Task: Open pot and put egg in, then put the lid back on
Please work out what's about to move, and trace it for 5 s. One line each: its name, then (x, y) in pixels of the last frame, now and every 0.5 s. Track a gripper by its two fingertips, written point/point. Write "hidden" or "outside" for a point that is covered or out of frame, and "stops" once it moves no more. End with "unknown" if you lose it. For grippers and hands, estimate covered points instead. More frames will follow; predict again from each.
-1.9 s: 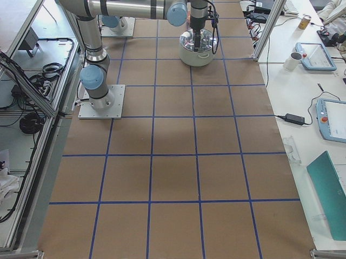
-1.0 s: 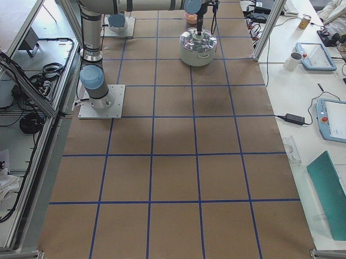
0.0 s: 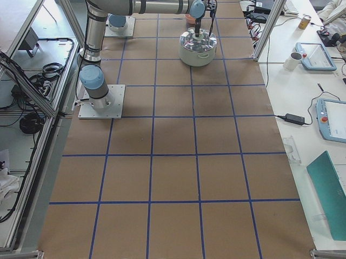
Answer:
glass pot lid: (198, 40) (198, 38) (199, 36) (200, 39) (201, 44) (202, 50) (202, 53) (202, 53) stops
robot's left gripper: (193, 8)/(195, 14) (192, 11)/(195, 17) (192, 12)/(194, 18) (192, 13)/(193, 19) (192, 13)/(193, 20) (192, 13)/(193, 20) (192, 14)/(193, 20) (192, 15)/(192, 21) (192, 17)/(192, 20) (192, 15)/(193, 18) (193, 6)/(194, 9)
robot's right gripper: (199, 28)/(197, 37) (198, 31)/(197, 38) (198, 31)/(198, 36) (199, 25)/(199, 30) (202, 30)/(202, 35) (203, 41)/(203, 47) (202, 44)/(203, 50) (202, 44)/(202, 50) (201, 45)/(202, 51) stops

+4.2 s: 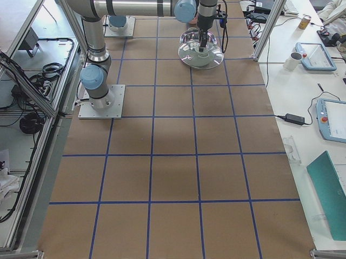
robot's left gripper: (192, 17)/(192, 20) (193, 11)/(193, 14) (194, 4)/(195, 7) (198, 11)/(199, 14) (200, 30)/(202, 33) (199, 43)/(201, 46) (199, 45)/(200, 49) (198, 45)/(200, 49) (198, 41)/(201, 48) (194, 29)/(197, 35) (182, 12)/(185, 19)

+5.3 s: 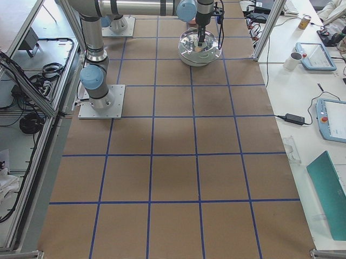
glass pot lid: (200, 48) (199, 41) (199, 33) (199, 34) (198, 36) (198, 37) stops
robot's left gripper: (174, 6)/(177, 13) outside outside outside outside outside outside outside outside stops
robot's right gripper: (200, 39)/(200, 45) (199, 31)/(199, 37) (198, 25)/(198, 30) (198, 26)/(198, 31) (198, 29)/(198, 34) (198, 31)/(198, 36) (199, 32)/(199, 37) (199, 32)/(198, 37) (198, 33)/(197, 38) (197, 33)/(197, 38) (197, 28)/(197, 36)

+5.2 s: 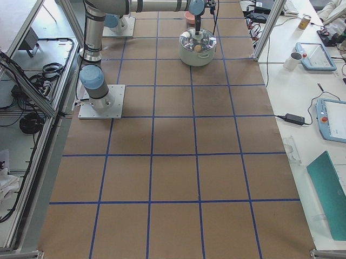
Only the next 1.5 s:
robot's right gripper: (197, 25)/(197, 34) (199, 27)/(200, 37) (199, 36)/(200, 46) (198, 38)/(199, 48)

